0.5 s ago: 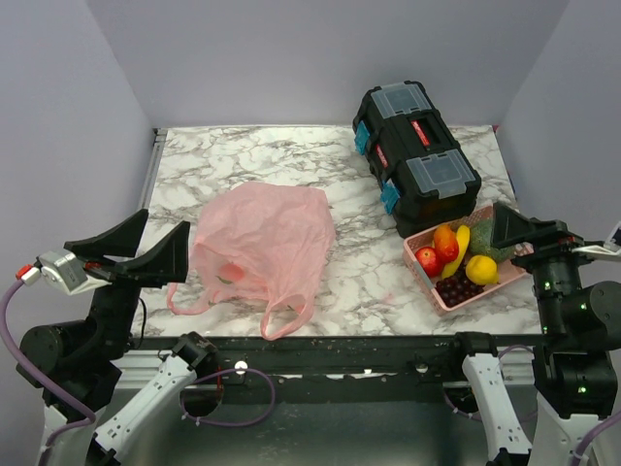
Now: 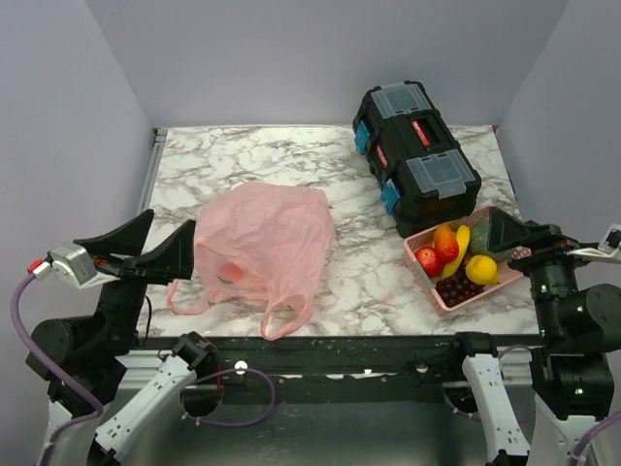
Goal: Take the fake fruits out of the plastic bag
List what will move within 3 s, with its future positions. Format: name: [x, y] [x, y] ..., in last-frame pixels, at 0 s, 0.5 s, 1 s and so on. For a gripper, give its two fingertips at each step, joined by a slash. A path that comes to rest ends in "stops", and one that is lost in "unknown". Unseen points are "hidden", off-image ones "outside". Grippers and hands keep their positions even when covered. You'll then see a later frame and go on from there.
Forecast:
robot's left gripper: [153, 209]/[192, 218] [159, 204]/[199, 213] [167, 199]/[207, 207] [171, 200]/[210, 209] stops
robot's right gripper: [495, 205]/[528, 219] [494, 208]/[527, 221] [498, 205]/[532, 219] [498, 205]/[533, 218] [497, 205]/[533, 218] [497, 204]/[533, 217] [509, 204]/[542, 223]

